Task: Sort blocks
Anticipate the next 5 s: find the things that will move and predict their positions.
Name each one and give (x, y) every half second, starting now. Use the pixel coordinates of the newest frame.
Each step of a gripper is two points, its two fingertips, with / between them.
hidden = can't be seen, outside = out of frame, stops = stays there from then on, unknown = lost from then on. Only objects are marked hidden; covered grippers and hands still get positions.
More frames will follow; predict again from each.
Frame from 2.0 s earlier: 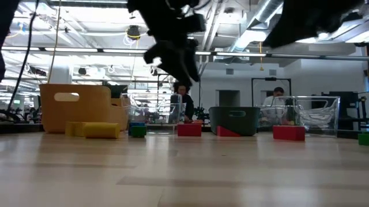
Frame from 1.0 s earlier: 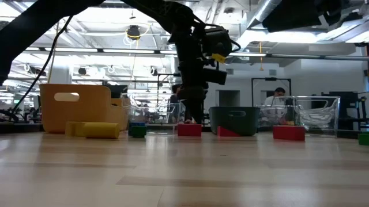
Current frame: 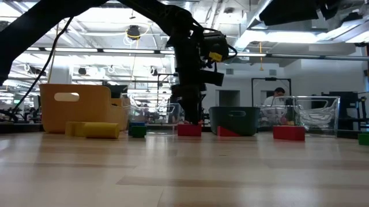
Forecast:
red rectangular block: (189, 130) (188, 117) (187, 105) (161, 96) (119, 91) (86, 87) hidden hidden hidden hidden hidden
robot's left gripper: (197, 122)/(194, 125) (194, 134)/(189, 139) (195, 116)/(192, 118) (171, 75)/(168, 77) (108, 60)/(111, 61) (89, 92)/(94, 94) (106, 61)/(106, 60) (104, 94)/(96, 99) (113, 117)/(105, 124) (105, 129)/(99, 131) (102, 129)/(98, 131)
robot's right gripper: (258, 18)/(264, 22) (257, 16)/(263, 20) (257, 15)/(263, 19) (252, 2)/(257, 8) (235, 0)/(239, 7) (239, 9)/(242, 14) (257, 10)/(260, 13) (250, 14)/(255, 17) outside outside outside

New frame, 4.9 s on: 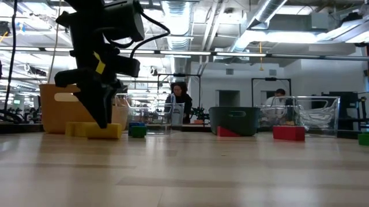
yellow cylinder block: (104, 131) (97, 131) (92, 131) (100, 117) (122, 83) (131, 85) (137, 95) (142, 106) (151, 108) (165, 106) (150, 109)
clear plastic bin: (145, 114) (145, 114) (145, 114) (145, 114) (145, 114) (144, 114) (143, 114) (141, 114) (141, 114) (152, 114) (157, 114)
robot's left gripper: (101, 131)/(98, 132) (97, 133)/(89, 135) (96, 132)/(90, 134) (95, 130)/(91, 132) (118, 90)/(114, 91) (152, 80)/(151, 81) (148, 104)/(149, 105) (140, 108)/(142, 110) (152, 108)/(152, 109) (168, 106)/(165, 107) (153, 109)/(152, 110)

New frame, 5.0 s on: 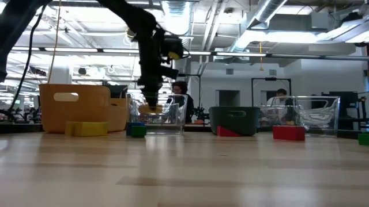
yellow cylinder block: (150, 109) (146, 119) (143, 126) stops
yellow cylinder block: hidden hidden hidden hidden hidden hidden hidden hidden (0, 132) (22, 132) (55, 131)
blue rectangular block: hidden hidden hidden hidden hidden hidden hidden hidden hidden (59, 47) (137, 41)
robot's left gripper: (153, 109)/(152, 110) (150, 108)/(149, 111) (153, 60)/(149, 63) (104, 75)/(98, 77) (46, 92)/(27, 92) outside outside outside outside (66, 58)/(61, 58) (163, 48)/(160, 47)
robot's right gripper: outside outside outside outside outside outside outside outside outside outside/(275, 1) outside

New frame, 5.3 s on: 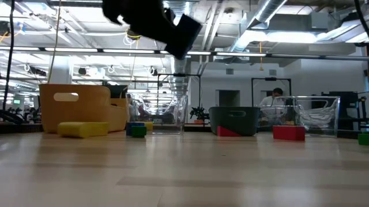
blue rectangular block: (183, 37) (193, 18) (194, 11) (194, 8) (194, 6) (195, 10) (225, 30) (275, 66) (289, 100) (293, 121) (293, 128)
robot's left gripper: (190, 46)/(188, 45) (202, 29)/(200, 27) (206, 16)/(203, 13) (205, 15)/(202, 13) (206, 11)/(203, 9) (206, 14)/(204, 13) (181, 53)/(181, 56) (171, 56)/(170, 60) (158, 49)/(156, 52) (144, 51)/(141, 53) (144, 51)/(140, 52)
robot's right gripper: outside outside outside outside outside/(200, 2) outside/(198, 2) (213, 8)/(216, 10) (273, 57)/(277, 56) (284, 101)/(287, 100) (284, 102)/(291, 100) (296, 61)/(296, 65)

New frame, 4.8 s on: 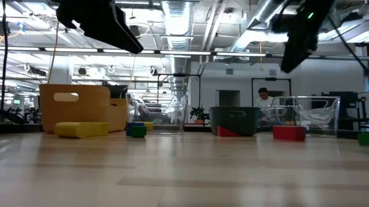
robot's left gripper: (143, 50)/(140, 51) (141, 51)/(136, 52) (138, 53)/(133, 54) (85, 53)/(66, 42) outside outside outside outside outside outside (84, 96)/(81, 99)
robot's right gripper: (281, 71)/(286, 72) (364, 73)/(340, 76) outside outside/(361, 77) (286, 46)/(288, 46) (248, 49)/(256, 45) (244, 53)/(252, 47) (244, 52)/(252, 46) (245, 52)/(252, 46) (245, 52)/(252, 47) (228, 55)/(233, 51)

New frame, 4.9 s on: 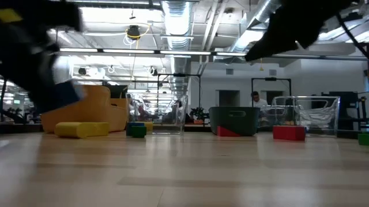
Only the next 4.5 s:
blue rectangular block: (58, 97) (132, 69) (147, 78) (172, 47) (181, 23) (182, 20) (182, 16) (194, 21) (272, 75) (291, 102)
robot's left gripper: (60, 104)/(56, 108) (137, 76)/(136, 81) (153, 85)/(151, 89) (179, 56)/(178, 56) (190, 32)/(188, 30) (191, 27)/(189, 24) (192, 21)/(191, 17) (181, 55)/(182, 52) (179, 61)/(180, 58) (179, 61)/(180, 58)
robot's right gripper: (244, 58)/(250, 51) (191, 16)/(196, 24) outside outside outside outside/(182, 8) (179, 5)/(181, 12) (190, 15)/(191, 18) (264, 73)/(267, 72) (284, 98)/(288, 97)

